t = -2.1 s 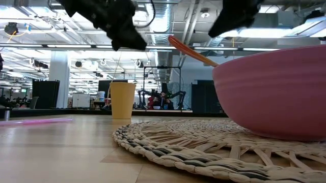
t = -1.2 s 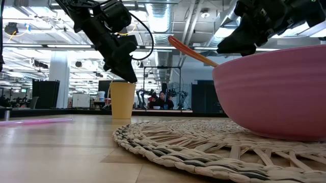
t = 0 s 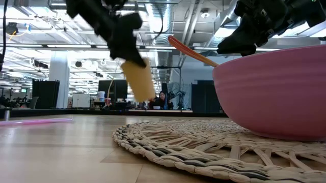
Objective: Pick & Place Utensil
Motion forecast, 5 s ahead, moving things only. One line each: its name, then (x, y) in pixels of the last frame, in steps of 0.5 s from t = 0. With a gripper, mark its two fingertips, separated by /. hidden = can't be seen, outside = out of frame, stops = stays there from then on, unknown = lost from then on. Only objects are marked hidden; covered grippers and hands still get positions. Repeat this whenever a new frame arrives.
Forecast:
yellow cup: (139, 80) (162, 65) (176, 90) stops
pink straw: (31, 122) (31, 122) (31, 122) (31, 122) (31, 122) (31, 122) (31, 122) (31, 122) (31, 122) (32, 120) (43, 104)
robot's left gripper: (145, 70)/(145, 70) (168, 47)/(169, 46) (184, 71)/(184, 71) (184, 72)/(185, 70) (191, 61)/(193, 57) outside (121, 40)/(121, 35) (80, 92)/(81, 91) (61, 108)/(62, 108) (54, 124)/(55, 125) (81, 107)/(81, 107)

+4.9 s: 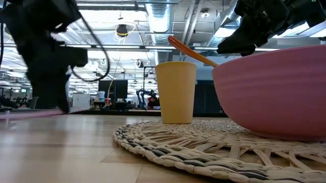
pink straw: (38, 114) (66, 63) (104, 31) (143, 5) (175, 18) (176, 36) (177, 41) (179, 46) (182, 50) (190, 53) (194, 54)
robot's left gripper: (69, 114)/(69, 114) (131, 34)/(131, 34) outside outside outside outside (185, 7)/(186, 3) (185, 12)/(187, 3) (186, 28)/(188, 18) (185, 34)/(188, 26) (186, 32)/(187, 32)

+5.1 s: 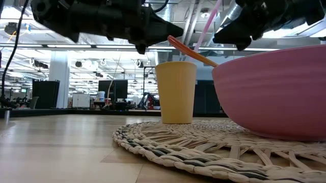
robot's left gripper: (185, 33)/(185, 33) (142, 17)/(142, 17) (113, 14)/(113, 14) (98, 17)/(98, 17) (85, 30)/(85, 30) (86, 40)/(86, 39) (90, 59)/(90, 59) (90, 58)/(90, 58) (88, 56)/(88, 56) (82, 47)/(82, 47) (80, 54)/(79, 54)
robot's right gripper: (215, 37)/(214, 40) outside outside/(248, 1) (268, 0)/(263, 6) (272, 12)/(267, 17) (266, 24)/(262, 28) (260, 38)/(257, 42) (265, 37)/(260, 41) (266, 37)/(261, 41) (267, 37)/(262, 40) (274, 34)/(268, 38)

